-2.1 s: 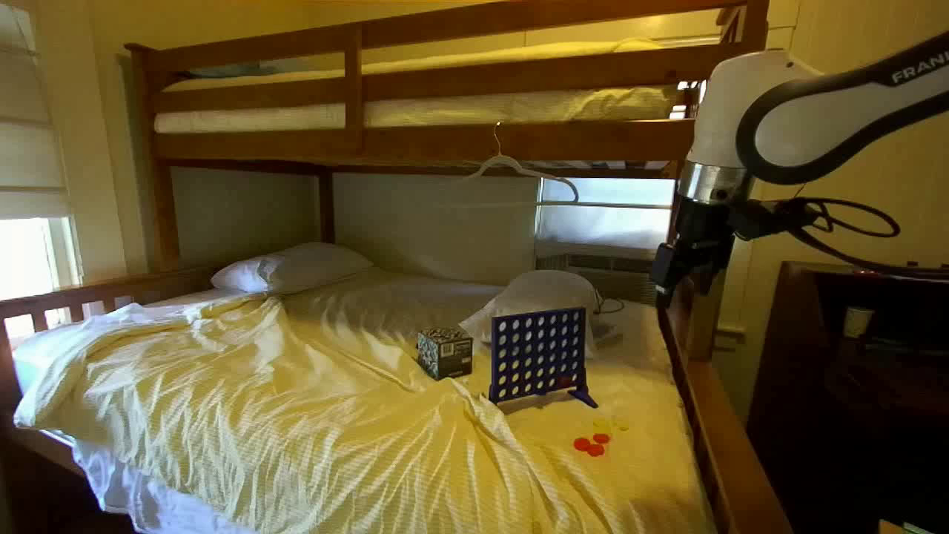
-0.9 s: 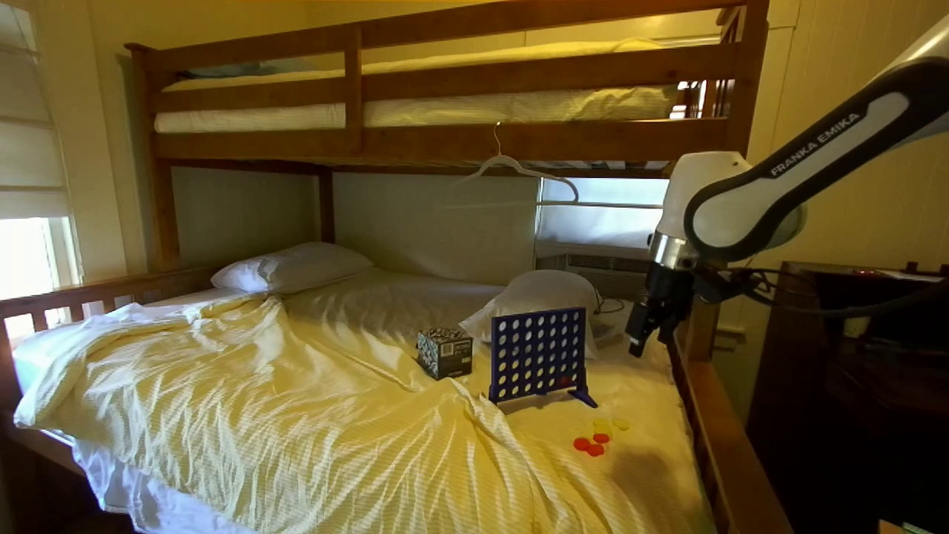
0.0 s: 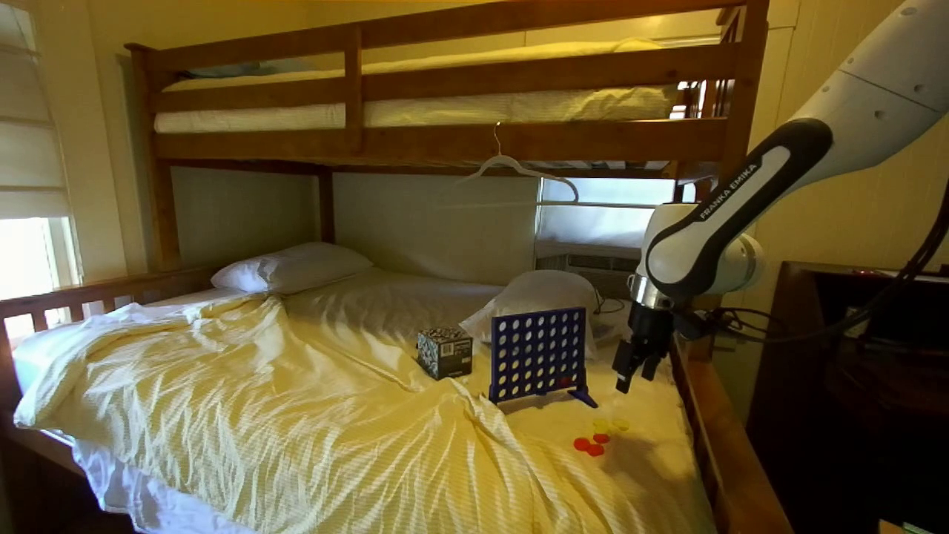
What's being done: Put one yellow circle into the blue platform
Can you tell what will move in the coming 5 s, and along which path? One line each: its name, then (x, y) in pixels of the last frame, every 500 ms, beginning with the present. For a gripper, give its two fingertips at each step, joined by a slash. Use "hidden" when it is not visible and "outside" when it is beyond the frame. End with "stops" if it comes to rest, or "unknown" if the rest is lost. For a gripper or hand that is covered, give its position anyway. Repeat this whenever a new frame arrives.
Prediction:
gripper: (646, 379)/(622, 390) (642, 390)/(618, 402) (630, 394)/(609, 408) (624, 403)/(605, 420) (617, 411)/(599, 428) (610, 416)/(596, 428) (602, 414)/(587, 425) (598, 418)/(590, 424) stops

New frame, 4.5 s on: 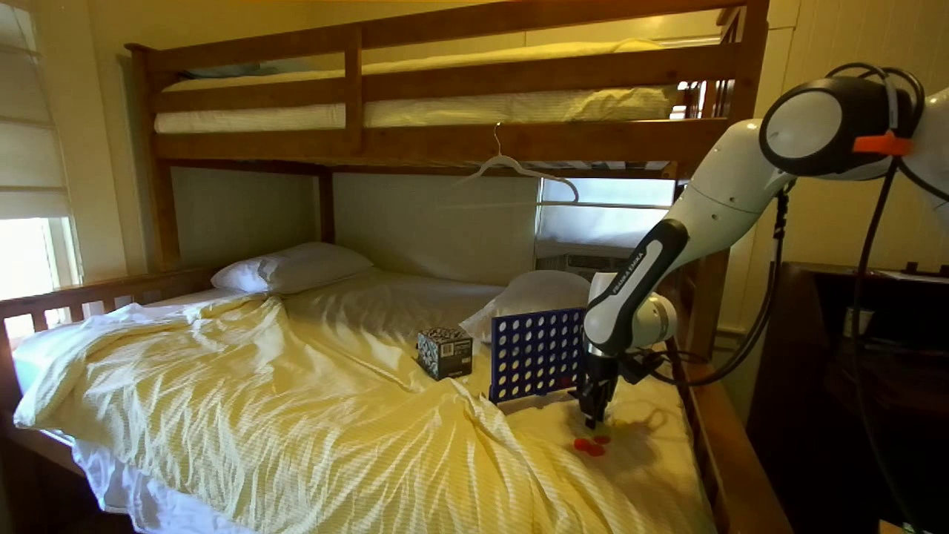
yellow disc: (598, 424) (595, 419) (592, 415) (590, 403) (587, 362) (583, 335) (589, 320) (586, 309) (578, 301) (572, 307) (572, 308)
gripper: (598, 420)/(591, 426) (595, 418)/(588, 423) (590, 414)/(583, 419) (593, 398)/(585, 403) (589, 357)/(580, 360) (584, 327)/(574, 330) (593, 313)/(583, 314) (589, 305)/(580, 304) (582, 297)/(572, 295) (573, 305)/(564, 303) (573, 305)/(564, 303)

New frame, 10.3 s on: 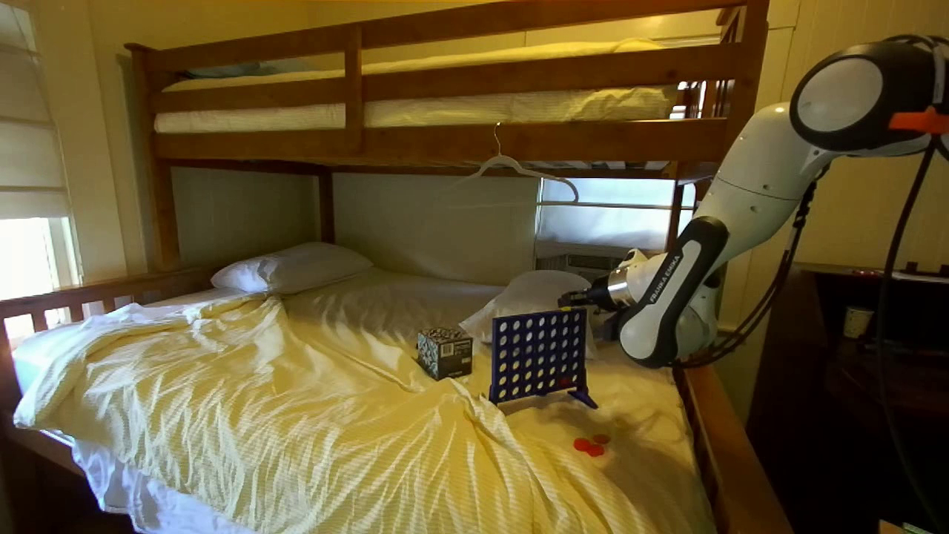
yellow disc: (565, 309) (565, 310) (564, 321) (565, 369) stops
gripper: (568, 303)/(559, 304) (567, 303)/(557, 304) (571, 304)/(552, 307) (576, 299)/(550, 301) (578, 291)/(551, 293) (587, 285)/(560, 285) (598, 298)/(571, 299) (611, 313)/(583, 317) (611, 324)/(583, 329) (613, 330)/(585, 335) (616, 334)/(587, 340)

